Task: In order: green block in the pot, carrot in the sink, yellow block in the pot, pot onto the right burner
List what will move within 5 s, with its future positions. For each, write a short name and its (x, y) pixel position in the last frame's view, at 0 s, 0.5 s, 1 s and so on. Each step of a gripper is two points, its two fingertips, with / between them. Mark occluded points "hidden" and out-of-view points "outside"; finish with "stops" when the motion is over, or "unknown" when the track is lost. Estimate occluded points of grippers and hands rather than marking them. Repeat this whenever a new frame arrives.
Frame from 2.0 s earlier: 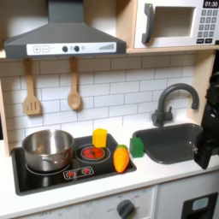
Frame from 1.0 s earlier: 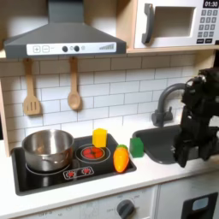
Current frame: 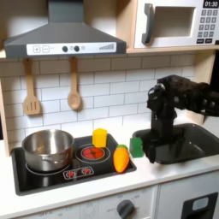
gripper: (152, 159)/(171, 154) (145, 158)/(162, 154) (140, 160)/(158, 156) (133, 159)/(151, 155) (134, 158)/(151, 155) (134, 158)/(151, 155) (128, 156)/(145, 153) (126, 154)/(143, 151) (127, 153)/(143, 151) (127, 152)/(142, 149) (130, 152)/(138, 150)

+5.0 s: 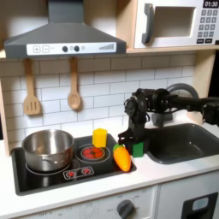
green block: (137, 147) (135, 141) (126, 126) (110, 127) (95, 128) (81, 128) (68, 132) (59, 134) (55, 143) (55, 148) (55, 149)
gripper: (130, 152)/(138, 150) (129, 142)/(138, 140) (117, 129)/(126, 126) (102, 130)/(110, 126) (86, 131)/(95, 127) (72, 131)/(80, 126) (58, 136)/(67, 131) (50, 138)/(58, 133) (44, 137)/(54, 131) (44, 138)/(60, 129) (58, 127)/(75, 120)

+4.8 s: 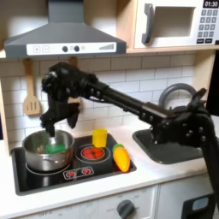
orange toy carrot: (121, 158) (121, 158) (121, 158) (121, 158) (121, 158) (122, 158) (124, 157) (124, 155) (133, 144) (143, 133) (153, 124)
gripper: (52, 131)/(69, 123) (68, 126)/(84, 119) (86, 132)/(103, 125) (101, 139)/(119, 133) (111, 150)/(129, 144) (117, 157)/(134, 151) (115, 163)/(132, 159) (112, 159)/(127, 156) (117, 155)/(129, 152) (133, 135)/(145, 133) (145, 123)/(158, 122)

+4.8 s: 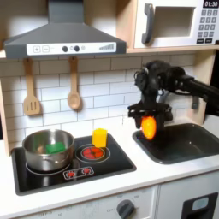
orange toy carrot: (149, 126) (159, 120) (166, 126) (165, 148) (165, 156) stops
gripper: (140, 125)/(153, 124) (151, 119)/(164, 119) (161, 115)/(174, 115) (160, 113)/(177, 114) (154, 115)/(172, 115) (138, 123)/(156, 121) (123, 134)/(140, 130) (112, 143)/(129, 137) (102, 143)/(118, 138) (93, 143)/(109, 138) (94, 142)/(110, 137)

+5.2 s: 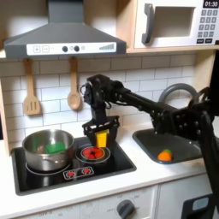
yellow block: (100, 138) (99, 138) (97, 137) (94, 130) (87, 125) (75, 129) (62, 134) (56, 137) (50, 139) (45, 143) (42, 149)
gripper: (94, 143)/(110, 137) (92, 144)/(107, 139) (92, 143)/(102, 140) (89, 133)/(99, 129) (83, 130)/(93, 126) (70, 135)/(81, 129) (56, 140)/(66, 134) (51, 141)/(61, 135) (43, 145)/(54, 139) (40, 141)/(51, 135) (40, 139)/(57, 130)

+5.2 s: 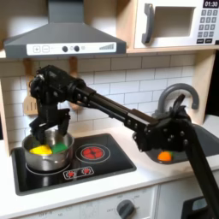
green block: (58, 149) (58, 149) (58, 149) (58, 149) (58, 149) (58, 149) (59, 150) (63, 150) (79, 146) (92, 143) (97, 144)
yellow block: (41, 152) (41, 151) (41, 151) (41, 151) (41, 151) (41, 151) (42, 153) (47, 152) (63, 148) (77, 146) (82, 146)
steel pot: (48, 151) (48, 151) (48, 151) (48, 151) (48, 151) (48, 151) (49, 152) (53, 151) (69, 147) (83, 145) (88, 145)
gripper: (43, 140)/(60, 131) (51, 143)/(67, 135) (56, 141)/(73, 133) (60, 143)/(77, 135) (62, 147)/(78, 140) (68, 147)/(74, 144) (73, 145)/(74, 145) (78, 144)/(79, 144) (93, 140)/(94, 140) (107, 138)/(108, 138) (111, 140)/(115, 139)

